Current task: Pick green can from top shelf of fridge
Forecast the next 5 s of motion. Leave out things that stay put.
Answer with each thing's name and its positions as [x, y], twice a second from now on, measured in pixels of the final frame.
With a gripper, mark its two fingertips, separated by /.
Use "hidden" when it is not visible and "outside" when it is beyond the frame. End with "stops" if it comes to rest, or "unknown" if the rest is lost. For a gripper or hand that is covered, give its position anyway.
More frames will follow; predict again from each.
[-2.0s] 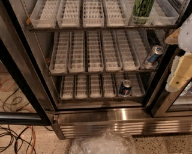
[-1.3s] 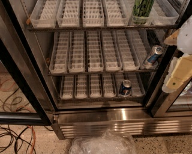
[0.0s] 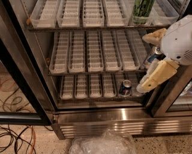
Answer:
robot gripper: [138, 90]/[143, 38] [138, 89]/[143, 38] [130, 85]/[137, 35] [119, 81]/[130, 33] [109, 77]/[123, 33] [102, 77]/[119, 35] [104, 82]/[119, 38] [104, 91]/[125, 47] [101, 96]/[130, 55] [100, 93]/[130, 52] [97, 88]/[131, 50]

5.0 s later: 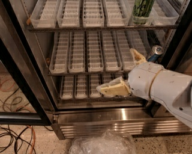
robot gripper: [97, 88]/[131, 50] [101, 81]/[141, 53] [117, 75]/[162, 59] [126, 76]/[173, 67] [124, 75]/[173, 66] [118, 76]/[170, 65] [110, 77]/[163, 62] [109, 75]/[163, 60] [107, 68]/[161, 53] [106, 61]/[161, 46] [108, 52]/[164, 39]

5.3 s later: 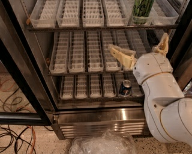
robot gripper: [109, 46]/[166, 34] [113, 43]/[169, 28] [113, 42]/[169, 26] [112, 38]/[168, 25] [111, 32]/[169, 23] [111, 32]/[169, 22] [111, 29]/[168, 21] [111, 26]/[166, 20] [110, 23]/[164, 18] [115, 20]/[158, 16] [124, 16]/[148, 14]

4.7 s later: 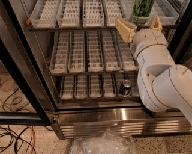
robot gripper: [117, 19]/[156, 15] [124, 16]/[149, 14] [124, 15]/[149, 13] [125, 13]/[151, 10] [126, 11]/[152, 8] [128, 7]/[154, 5] [131, 0]/[156, 0] [131, 0]/[155, 0] [132, 0]/[154, 0] stops

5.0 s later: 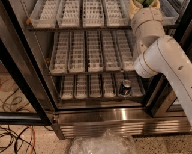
green soda can: [144, 6] [145, 3] hidden hidden hidden [149, 1] [148, 3] [149, 3] [148, 5] [148, 11] [148, 17]
robot gripper: [133, 0]/[153, 0] [134, 0]/[155, 0] [136, 0]/[158, 0] [136, 0]/[161, 0] [135, 0]/[162, 0] [134, 0]/[162, 0] [133, 0]/[162, 0] [133, 1]/[163, 0] [133, 3]/[163, 0] [133, 12]/[162, 6] [133, 20]/[161, 12]

